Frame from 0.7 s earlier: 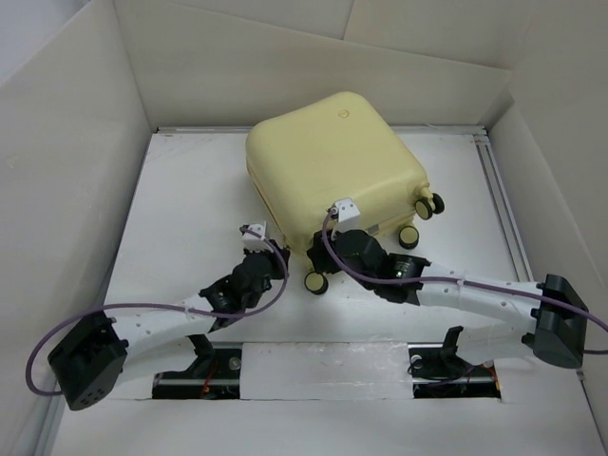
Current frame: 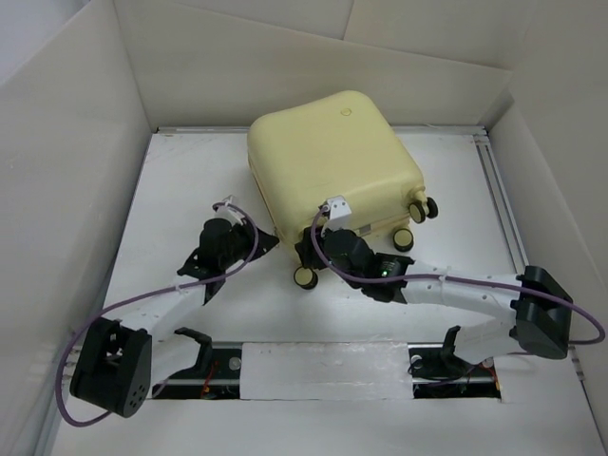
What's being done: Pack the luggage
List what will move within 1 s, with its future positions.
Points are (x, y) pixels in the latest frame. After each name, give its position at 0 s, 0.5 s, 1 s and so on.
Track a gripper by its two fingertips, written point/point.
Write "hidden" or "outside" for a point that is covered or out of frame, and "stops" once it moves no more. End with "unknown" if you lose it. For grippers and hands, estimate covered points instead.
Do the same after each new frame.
pale yellow hard-shell suitcase: (334, 177) (326, 180) (319, 182)
robot's left gripper: (271, 238)/(273, 237) (198, 224)/(220, 212) (183, 231)/(210, 226)
robot's right gripper: (297, 248)/(313, 242) (278, 250)/(295, 243) (262, 264)/(293, 242)

